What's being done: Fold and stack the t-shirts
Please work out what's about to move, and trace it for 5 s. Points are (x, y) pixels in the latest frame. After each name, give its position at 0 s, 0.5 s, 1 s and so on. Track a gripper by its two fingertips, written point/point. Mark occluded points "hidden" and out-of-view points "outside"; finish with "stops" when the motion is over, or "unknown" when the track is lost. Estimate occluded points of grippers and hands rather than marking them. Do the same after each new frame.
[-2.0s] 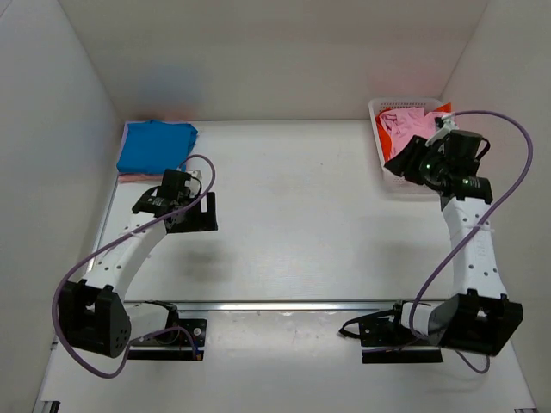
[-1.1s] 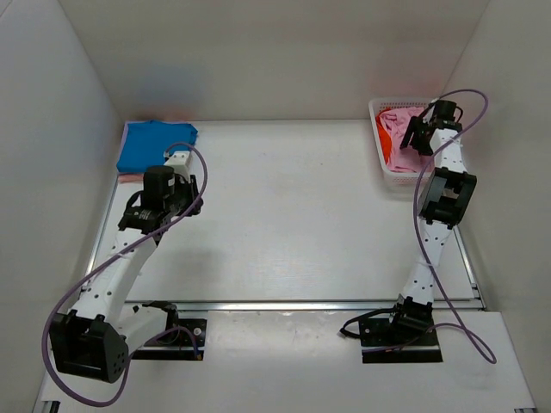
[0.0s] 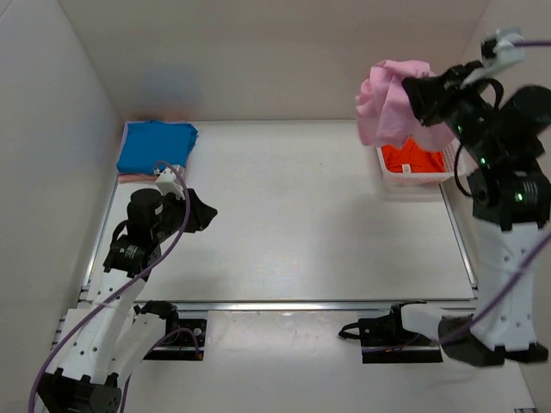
pink t-shirt: (400, 105) (359, 167) (319, 230) (308, 227) (302, 223) (327, 227) (335, 231) (335, 232) (323, 226) (291, 208) (275, 206)
robot's left gripper: (209, 209)/(217, 210) (230, 221)/(238, 221) (269, 252)/(281, 252) (290, 253)/(290, 253) (226, 185)/(226, 185) (224, 193)/(229, 192) (279, 254)/(290, 254) (311, 266)/(319, 265) (281, 227)/(281, 227) (203, 167)/(203, 167) (170, 151)/(170, 151)
robot's right gripper: (402, 78)/(407, 77) (318, 181)/(332, 180) (321, 221)/(336, 220) (306, 236)/(310, 236) (346, 179)/(348, 179) (376, 181)/(378, 181) (356, 206)/(358, 206) (356, 205)/(358, 205) (363, 204)/(364, 204) (378, 180)/(380, 180) (377, 186)/(379, 186)

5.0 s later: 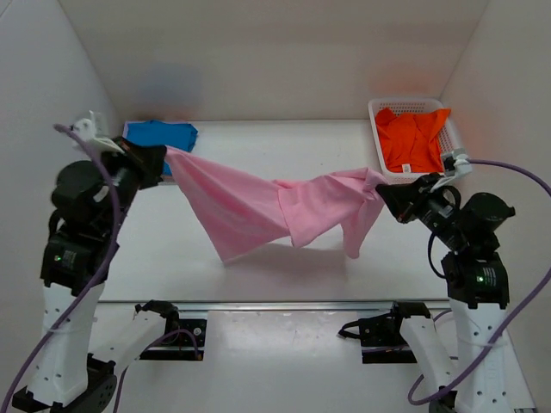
pink t-shirt: (274, 206) (254, 219) (264, 234) (264, 236) (265, 235) (270, 233) (282, 219) (282, 212) (282, 211) (281, 200) (277, 195)
robot's left gripper: (165, 144)/(165, 144) (188, 113)/(188, 113) (196, 168)/(196, 168) (198, 220)/(207, 218) (216, 263)/(227, 260) (217, 263)/(229, 260) (231, 209)/(237, 208) (196, 231)/(209, 228) (189, 250)/(202, 243) (198, 233)/(198, 233) (175, 138)/(175, 138)
robot's right gripper: (378, 184)/(380, 183) (355, 184)/(366, 188) (344, 213)/(357, 216) (337, 218)/(350, 220) (345, 249)/(357, 251) (364, 243)/(366, 244) (366, 239)/(367, 240) (361, 241)/(363, 241) (361, 237)/(363, 238) (359, 236)/(361, 237) (372, 178)/(374, 178)

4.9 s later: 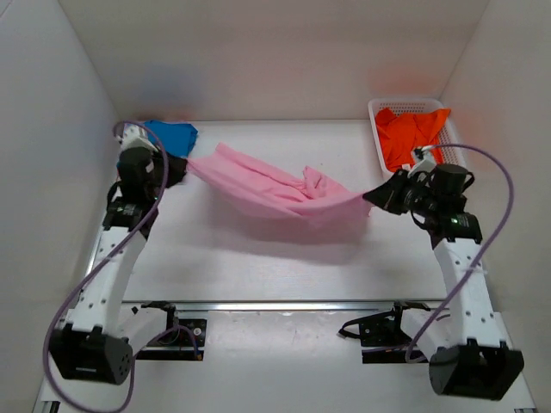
pink t-shirt: (280, 191) (264, 211) (265, 223) (273, 141) (296, 197) (299, 202) (300, 202) (298, 203) (275, 197) (272, 228) (289, 174)
robot's left gripper: (185, 160)/(185, 160) (132, 122)/(132, 122) (191, 138)/(191, 138) (164, 128)/(164, 128) (205, 239)/(206, 239) (207, 236)/(207, 236) (206, 233)/(206, 233) (207, 232)/(207, 232) (164, 146)/(164, 146) (165, 133)/(165, 133) (181, 111)/(181, 111)
robot's right gripper: (364, 195)/(366, 195) (393, 150)/(395, 150) (355, 151)/(356, 151) (374, 141)/(375, 141) (351, 235)/(360, 242) (356, 248)/(366, 253) (348, 266)/(365, 274) (349, 277)/(351, 278) (384, 182)/(386, 182) (373, 161)/(374, 161) (377, 95)/(379, 95)

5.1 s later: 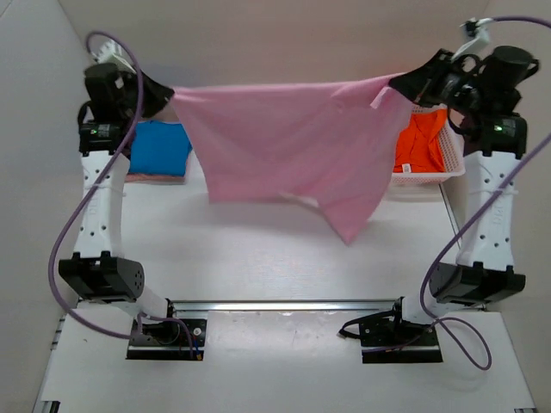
pink t-shirt: (297, 146) (276, 147) (279, 208) (278, 210) (278, 204) (278, 199) (277, 197) (277, 197) (277, 199) (279, 217) (281, 229)
robot's left gripper: (172, 91)/(172, 91) (194, 186)/(194, 186) (203, 240)/(203, 240) (196, 239)/(196, 239) (188, 235)/(188, 235) (186, 221)/(186, 221) (179, 210)/(188, 201) (194, 221)/(203, 214) (199, 225)/(209, 219) (195, 252)/(205, 248) (190, 220)/(201, 214)
robot's right gripper: (388, 81)/(390, 82) (357, 182)/(359, 183) (347, 253)/(348, 254) (349, 253)/(350, 255) (350, 225)/(351, 226) (349, 215)/(350, 216) (346, 201)/(353, 208) (337, 210)/(344, 212) (335, 225)/(340, 227) (337, 250)/(341, 251) (342, 247)/(351, 249)

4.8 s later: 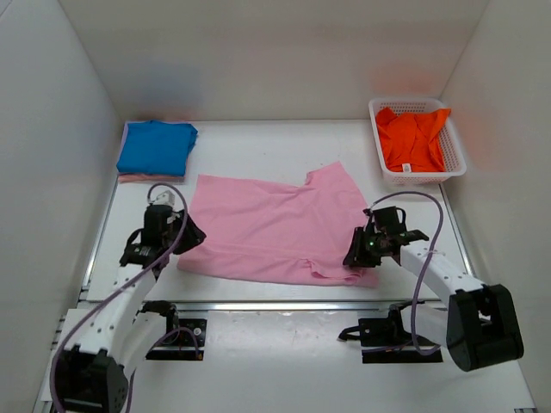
pink t-shirt: (281, 229) (281, 229) (281, 229) (281, 229) (280, 229) (279, 229) (278, 229) (276, 227) (272, 227) (271, 233) (270, 238)
robot's left gripper: (194, 239)/(204, 234) (191, 202)/(204, 196) (193, 175)/(208, 170) (198, 179)/(207, 176) (203, 181)/(203, 181) (199, 184)/(199, 184) (195, 184)/(195, 184) (194, 175)/(194, 175) (191, 172)/(191, 172) (186, 185)/(186, 185) (182, 201)/(182, 201)
robot's right gripper: (344, 262)/(350, 264) (339, 218)/(347, 220) (328, 189)/(345, 191) (329, 175)/(347, 178) (332, 175)/(350, 178) (331, 165)/(349, 167) (335, 171)/(342, 171) (333, 170)/(335, 170) (339, 168)/(341, 168) (346, 200)/(348, 200) (348, 214)/(349, 214)

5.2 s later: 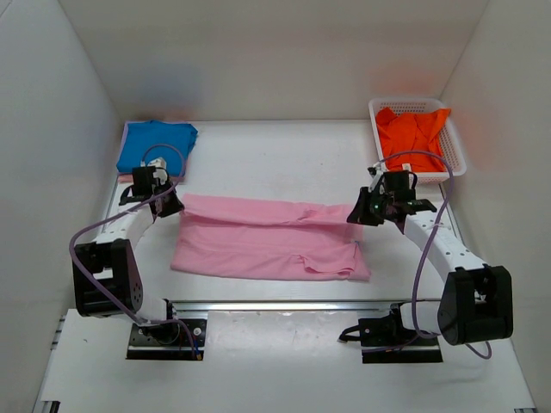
pink t-shirt: (270, 239) (270, 241) (270, 242) (270, 244) (270, 244) (265, 222) (276, 233) (277, 234) (277, 233) (277, 227) (277, 214)
robot's left gripper: (182, 206)/(182, 206) (181, 216)/(181, 216) (180, 221)/(181, 220) (182, 206)/(190, 203) (216, 226)/(216, 226) (229, 234)/(229, 234) (255, 266)/(255, 266) (258, 195)/(258, 195) (278, 189)/(278, 189) (276, 177)/(276, 177) (268, 145)/(268, 145)
robot's right gripper: (348, 219)/(350, 219) (348, 230)/(350, 230) (345, 245)/(347, 245) (349, 251)/(355, 252) (335, 269)/(337, 269) (319, 205)/(321, 206) (317, 173)/(319, 173) (311, 193)/(313, 192) (289, 274)/(290, 274) (302, 265)/(304, 265) (308, 245)/(310, 244)

